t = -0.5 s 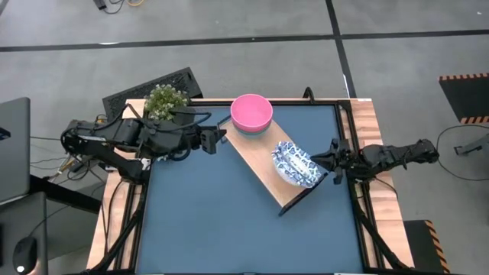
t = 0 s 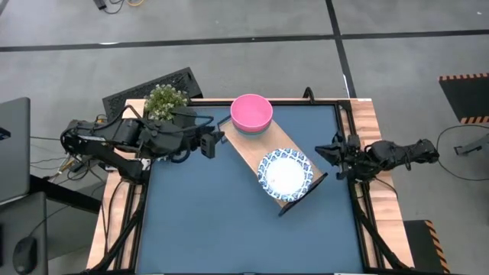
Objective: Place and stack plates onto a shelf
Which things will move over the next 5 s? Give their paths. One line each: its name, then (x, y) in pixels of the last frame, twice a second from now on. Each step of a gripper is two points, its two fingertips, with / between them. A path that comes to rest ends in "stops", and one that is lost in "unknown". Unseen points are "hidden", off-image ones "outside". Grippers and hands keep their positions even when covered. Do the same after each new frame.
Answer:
robot's left gripper: (217, 127)/(225, 132) (196, 135)/(204, 145) (185, 139)/(191, 152) (175, 158)/(172, 169) (175, 164)/(172, 175) (176, 160)/(174, 171) (177, 164)/(175, 175) (183, 180)/(180, 191) (177, 204)/(168, 215) (177, 205)/(168, 215) (92, 224)/(89, 217)
robot's right gripper: (317, 151)/(316, 148) (328, 135)/(328, 133) (327, 161)/(326, 158) (326, 161)/(324, 158) (316, 165)/(315, 163) (314, 162)/(313, 159) (314, 162)/(313, 159) (311, 165)/(310, 162) stops

